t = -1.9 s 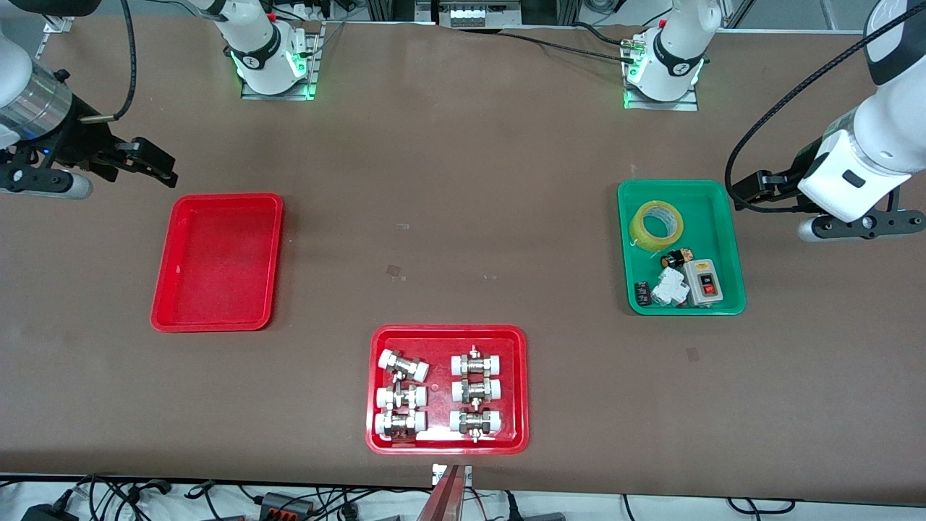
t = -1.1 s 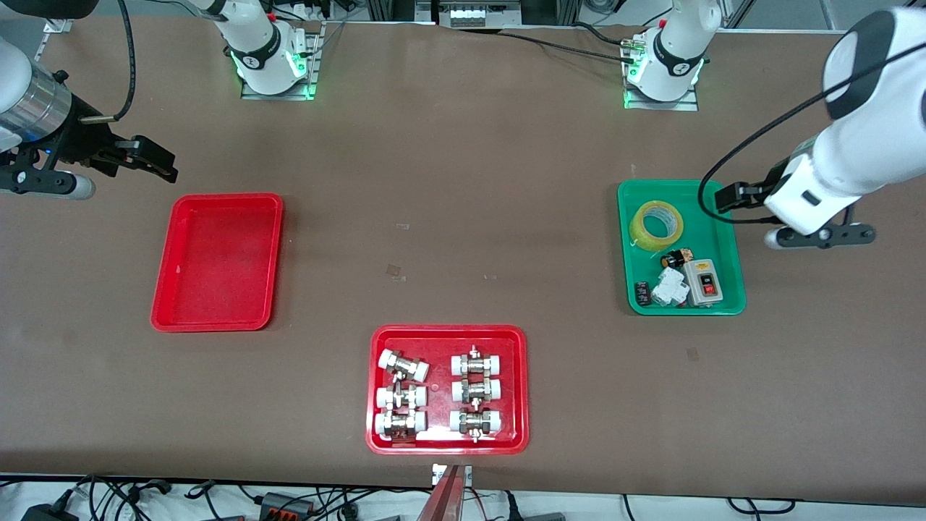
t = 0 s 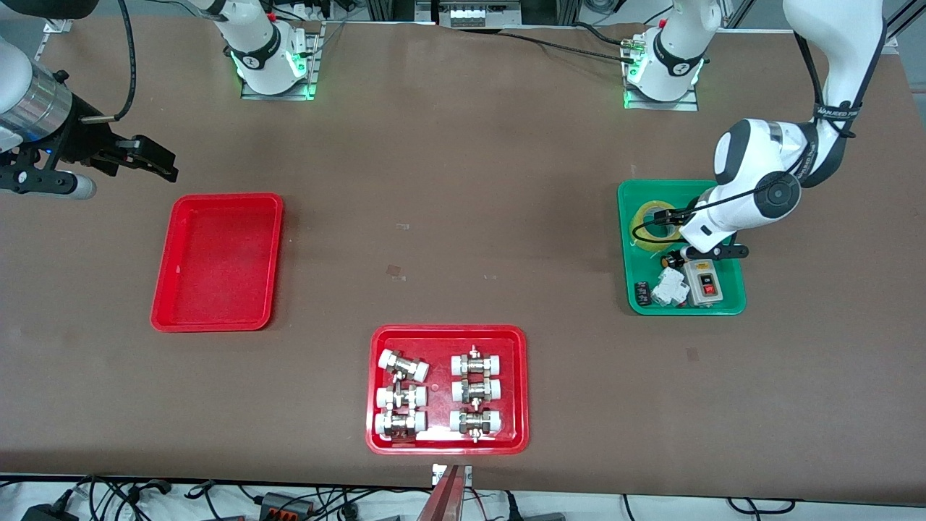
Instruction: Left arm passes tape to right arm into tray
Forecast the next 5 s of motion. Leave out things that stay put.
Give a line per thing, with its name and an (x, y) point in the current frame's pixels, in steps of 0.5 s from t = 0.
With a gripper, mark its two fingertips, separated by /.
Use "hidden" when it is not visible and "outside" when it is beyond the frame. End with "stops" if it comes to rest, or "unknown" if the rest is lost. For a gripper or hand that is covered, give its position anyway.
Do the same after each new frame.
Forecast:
yellow tape roll: (655, 224) (655, 224) (655, 224) (654, 215) (666, 208) (645, 199) (552, 210) (444, 243) (389, 260) (374, 262) (373, 263)
robot's left gripper: (659, 222)/(697, 220) (657, 223)/(688, 222) (662, 220)/(680, 220) (668, 213)/(676, 213) (684, 206)/(693, 206) (674, 196)/(685, 198) (580, 204)/(591, 205) (458, 239)/(468, 239) (410, 249)/(419, 247) (386, 248)/(394, 244) (387, 250)/(395, 246)
robot's right gripper: (118, 171)/(172, 177) (118, 171)/(172, 176) (118, 171)/(172, 176) (118, 171)/(172, 176) (118, 171)/(173, 176) (119, 171)/(173, 176) (162, 190)/(211, 192) (217, 199)/(254, 192) (272, 230)/(297, 217) (329, 252)/(355, 237) (338, 266)/(366, 252)

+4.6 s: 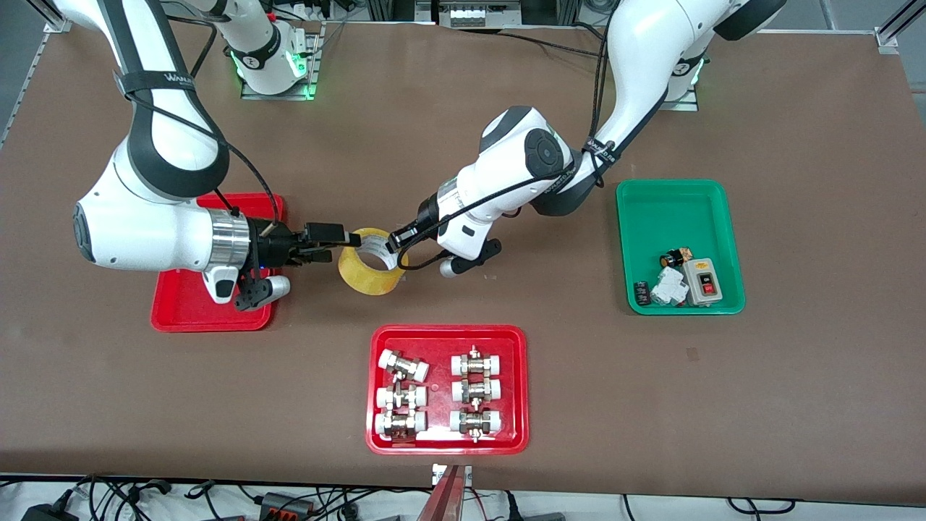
yellow tape roll: (372, 262) (373, 263) (373, 265) (341, 262) (282, 254) (241, 250) (233, 248) (235, 249) (233, 253) stops
robot's left gripper: (387, 249)/(395, 246) (388, 251)/(396, 247) (388, 254)/(396, 250) (397, 269)/(420, 264) (460, 298)/(502, 303) (544, 259)/(589, 270) (657, 232)/(704, 234) (692, 232)/(742, 231) (699, 227)/(751, 225) (714, 221)/(766, 219) (765, 219)/(822, 213)
robot's right gripper: (331, 256)/(358, 241) (342, 266)/(369, 253) (347, 269)/(366, 259) (345, 269)/(363, 260) (280, 256)/(293, 247) (217, 243)/(226, 236) (217, 242)/(222, 235) (212, 253)/(220, 237) (190, 276)/(208, 249) (145, 268)/(183, 242) (124, 205)/(177, 197)

